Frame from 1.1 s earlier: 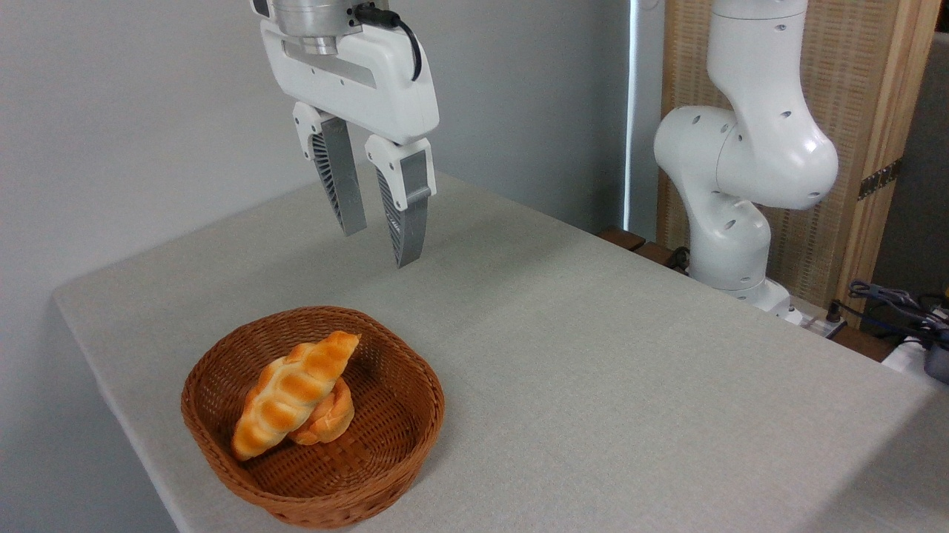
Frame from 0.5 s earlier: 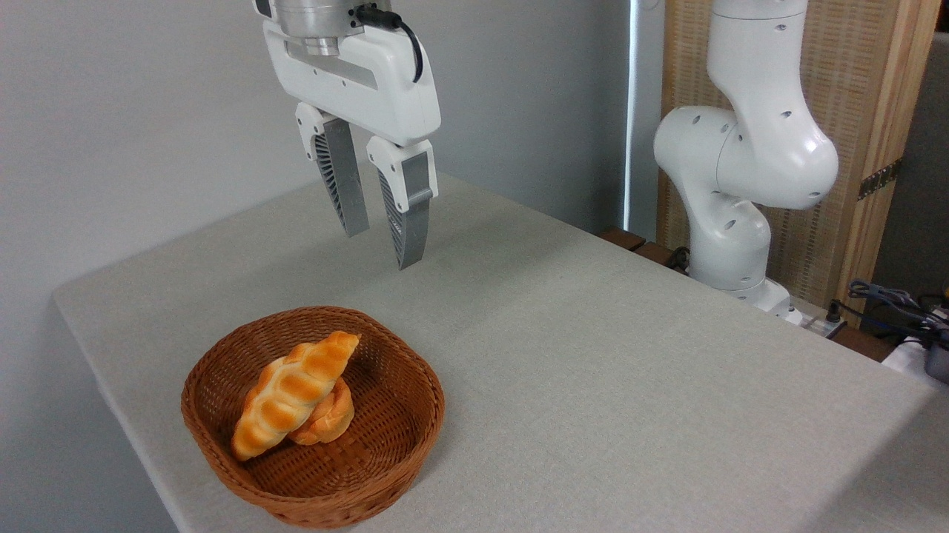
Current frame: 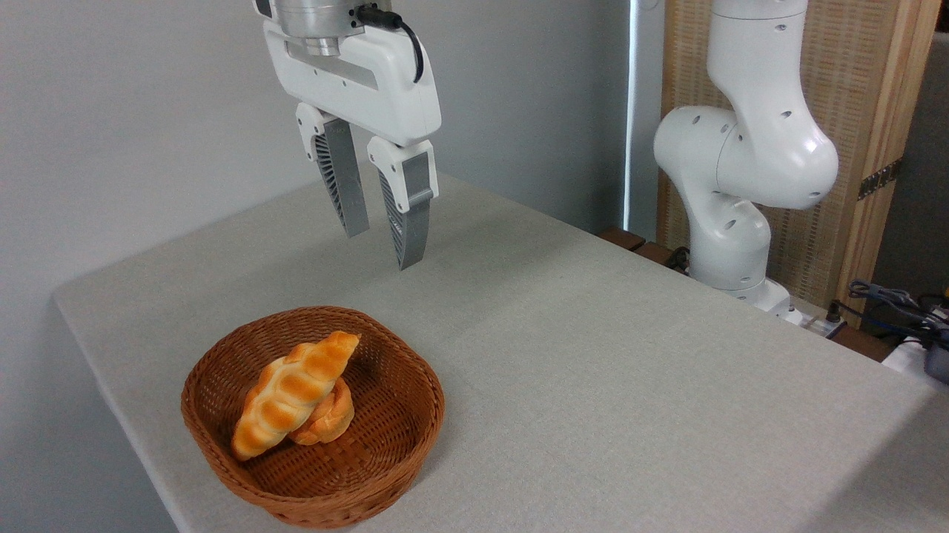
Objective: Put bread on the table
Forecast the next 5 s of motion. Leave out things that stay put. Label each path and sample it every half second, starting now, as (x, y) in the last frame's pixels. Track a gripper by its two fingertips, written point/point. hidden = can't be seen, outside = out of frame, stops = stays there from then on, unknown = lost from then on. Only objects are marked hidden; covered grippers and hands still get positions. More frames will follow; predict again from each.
robot gripper: (357, 234)/(411, 266) (346, 234)/(397, 269) (334, 246)/(385, 283) (318, 267)/(368, 307) (294, 302)/(344, 345) (286, 324)/(335, 368) (289, 338)/(337, 381) (288, 343)/(336, 389) (283, 344)/(329, 392) (275, 350)/(318, 397) (274, 354)/(316, 400)

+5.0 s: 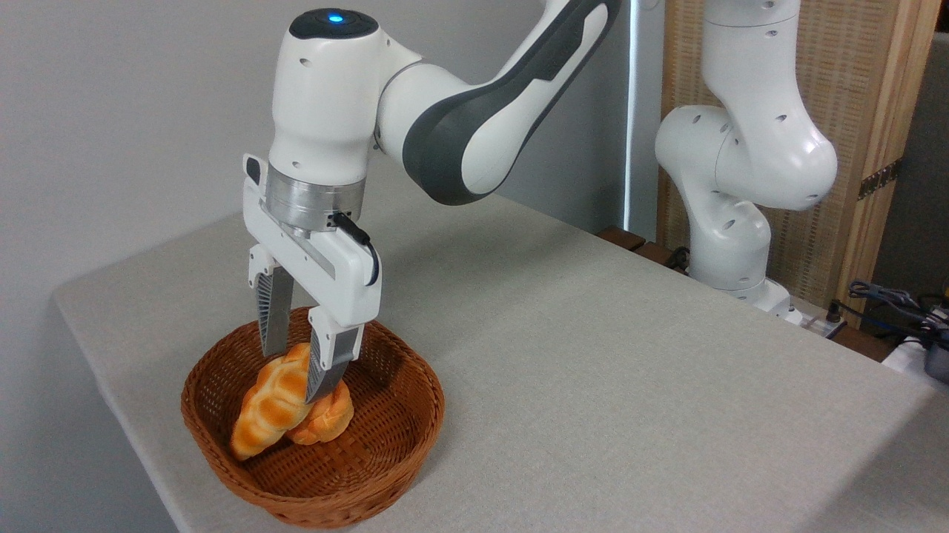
long braided bread loaf: (289, 391) (287, 388) (285, 385) (316, 342) (374, 280) (414, 268) (441, 273) (450, 279) (466, 291) (484, 305) (488, 308)
robot gripper: (274, 354)/(316, 400) (276, 356)/(309, 396) (277, 358)/(302, 393) (310, 317)/(333, 346) (364, 255)/(388, 281) (410, 245)/(432, 268) (432, 254)/(455, 275) (434, 251)/(464, 280) (409, 241)/(445, 275) (380, 229)/(419, 267) (349, 240)/(394, 277)

